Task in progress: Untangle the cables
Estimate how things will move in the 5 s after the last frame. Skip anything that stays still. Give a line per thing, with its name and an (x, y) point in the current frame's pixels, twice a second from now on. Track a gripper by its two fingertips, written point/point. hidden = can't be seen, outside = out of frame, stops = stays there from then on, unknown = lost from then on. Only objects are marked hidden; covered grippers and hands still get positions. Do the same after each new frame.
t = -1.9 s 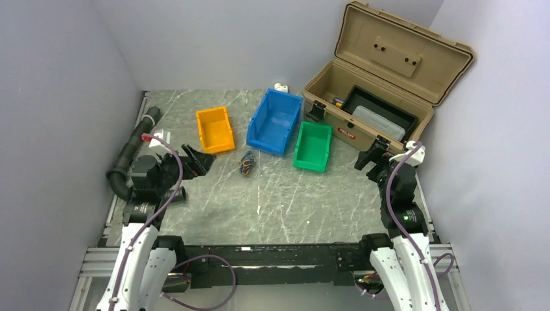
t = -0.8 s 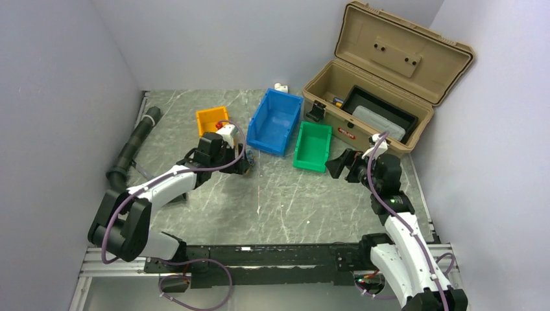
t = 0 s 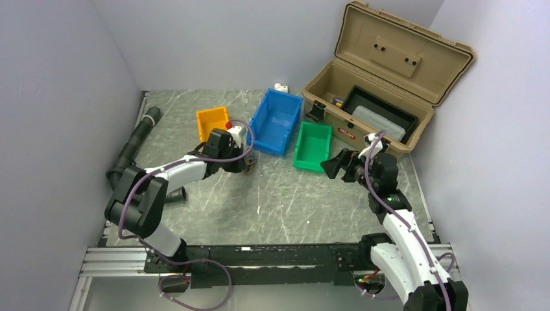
tangled multicolored cable bundle: (248, 162) (261, 179) (273, 185) (273, 186) (273, 186) (273, 186) (273, 186) (273, 185) (274, 177) (279, 174) (278, 182)
robot's left gripper: (247, 168)/(247, 168) (267, 173)/(267, 173) (261, 167)/(272, 180) (239, 158)/(258, 166) (227, 159)/(248, 165) (245, 167)/(261, 174) (255, 174)/(268, 179) (263, 181)/(267, 182) (253, 174)/(253, 174) (247, 170)/(247, 170) (250, 176)/(250, 176)
robot's right gripper: (322, 163)/(340, 164) (303, 173)/(320, 170) (305, 171)/(324, 169) (312, 167)/(331, 170) (289, 178)/(307, 176) (276, 182)/(286, 181) (278, 186)/(287, 185) (281, 189)/(281, 189) (297, 177)/(298, 177) (324, 172)/(324, 173) (316, 178)/(316, 178)

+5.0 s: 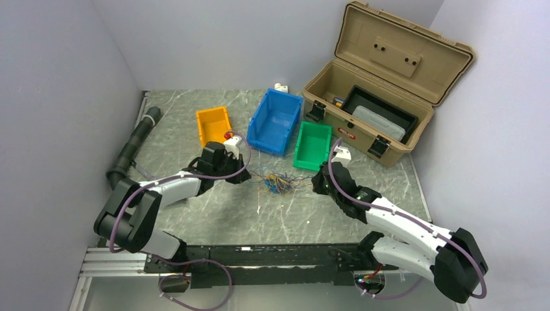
tangled multicolored cable bundle: (278, 183) (278, 185) (278, 185) (278, 185) (278, 186) (283, 176) (276, 169) (269, 176) (283, 180) (280, 187) (277, 191)
robot's left gripper: (250, 176)/(250, 176) (254, 176)/(254, 176) (255, 176)/(255, 176) (255, 177)/(255, 177) (252, 174)/(259, 177) (252, 173)/(265, 179) (262, 174)/(271, 182) (266, 180)/(266, 180) (267, 176)/(267, 176) (263, 183)/(263, 183) (265, 186)/(265, 186)
robot's right gripper: (314, 179)/(314, 179) (300, 183)/(312, 182) (287, 179)/(302, 175) (278, 188)/(291, 184) (279, 186)/(280, 186) (289, 180)/(289, 180) (282, 172)/(282, 172) (270, 180)/(271, 180) (297, 179)/(297, 179) (311, 184)/(325, 189) (287, 188)/(301, 187)

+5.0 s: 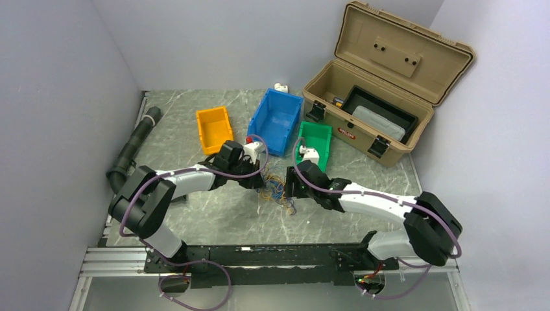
tangled multicolored cable bundle: (277, 191) (277, 191) (279, 181) (280, 181) (280, 186) (281, 185) (287, 179) (293, 175) (290, 178) (279, 179) (277, 180)
robot's left gripper: (265, 186)/(265, 186) (264, 186)/(264, 186) (256, 176)/(256, 176) (260, 179)/(260, 179) (264, 184)/(264, 184) (266, 185)/(266, 185) (265, 173)/(266, 173) (269, 170)/(269, 170) (262, 175)/(262, 175) (256, 178)/(256, 178) (255, 182)/(255, 182)
robot's right gripper: (285, 187)/(299, 186) (280, 189)/(291, 188) (309, 181)/(319, 185) (308, 181)/(321, 183) (295, 181)/(308, 180) (287, 193)/(294, 191) (309, 178)/(309, 179) (320, 175)/(320, 176) (311, 181)/(312, 181) (304, 180)/(318, 181) (294, 178)/(307, 177)

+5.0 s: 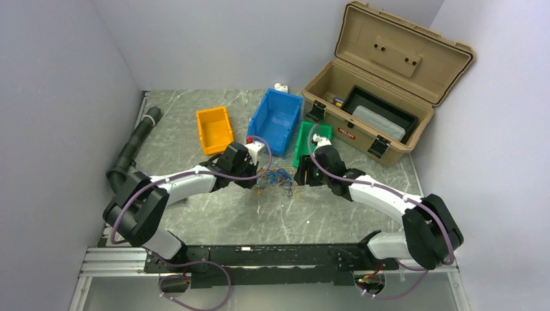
tangled multicolored cable bundle: (277, 180) (277, 180) (279, 181) (283, 180) (280, 185) (288, 196) (285, 188) (284, 189) (284, 189) (284, 189) (281, 185)
robot's left gripper: (255, 182)/(255, 182) (256, 182)/(256, 182) (250, 175)/(250, 175) (255, 174)/(255, 174) (253, 186)/(253, 186) (264, 208)/(265, 209) (247, 194)/(268, 202) (250, 174)/(270, 182) (268, 178)/(280, 185) (272, 184)/(281, 188) (277, 187)/(277, 187)
robot's right gripper: (294, 178)/(308, 177) (294, 185)/(299, 185) (332, 179)/(332, 180) (341, 176)/(341, 177) (328, 176)/(328, 176) (310, 151)/(310, 151) (293, 152)/(313, 153) (305, 183)/(323, 188) (297, 195)/(310, 200) (288, 191)/(299, 194) (286, 193)/(286, 193)

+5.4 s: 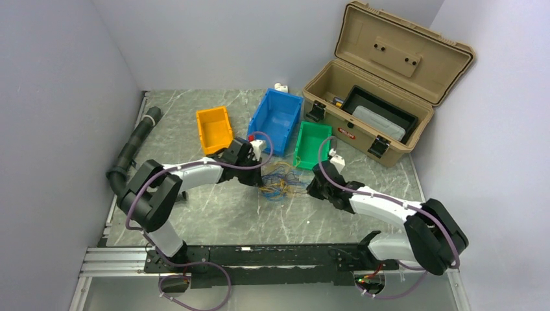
tangled multicolored cable bundle: (278, 182) (270, 181) (268, 184) (271, 188) (271, 188) (271, 188) (270, 189) (269, 189) (269, 189) stops
robot's left gripper: (262, 184)/(262, 184) (251, 180)/(251, 180) (247, 182)/(247, 182) (250, 184)/(252, 185) (243, 177)/(257, 185) (237, 182)/(254, 190) (240, 185)/(255, 188) (243, 175)/(254, 177) (253, 179)/(253, 179) (241, 174)/(241, 174) (243, 178)/(247, 179)
robot's right gripper: (309, 188)/(309, 188) (336, 184)/(337, 185) (343, 185)/(344, 186) (316, 177)/(333, 181) (296, 184)/(314, 184) (280, 185)/(297, 183) (267, 184)/(286, 180) (267, 180)/(286, 174) (282, 178)/(283, 178) (329, 173)/(329, 174) (312, 175)/(332, 178)

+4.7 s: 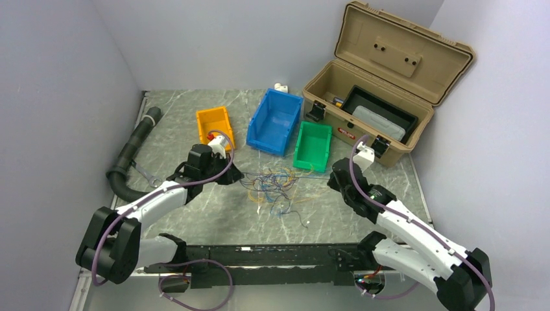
tangled multicolored cable bundle: (273, 188) (270, 184) (269, 185) (270, 184) (272, 183) (273, 182) (280, 188) (281, 192) (278, 192) (284, 184) (288, 179)
robot's left gripper: (242, 175)/(242, 175) (239, 179)/(253, 182) (240, 173)/(256, 177) (256, 179)/(256, 180) (234, 173)/(234, 173) (227, 176)/(227, 176) (257, 180)/(257, 180) (268, 182)/(268, 182) (265, 181)/(265, 181) (260, 176)/(260, 176) (234, 172)/(234, 172)
robot's right gripper: (333, 173)/(334, 174) (299, 178)/(318, 177) (276, 180)/(294, 178) (271, 179)/(279, 180) (314, 173)/(314, 173) (346, 180)/(346, 180) (309, 174)/(328, 174) (293, 182)/(307, 174) (276, 191)/(288, 185) (278, 180)/(278, 180) (344, 165)/(345, 165)

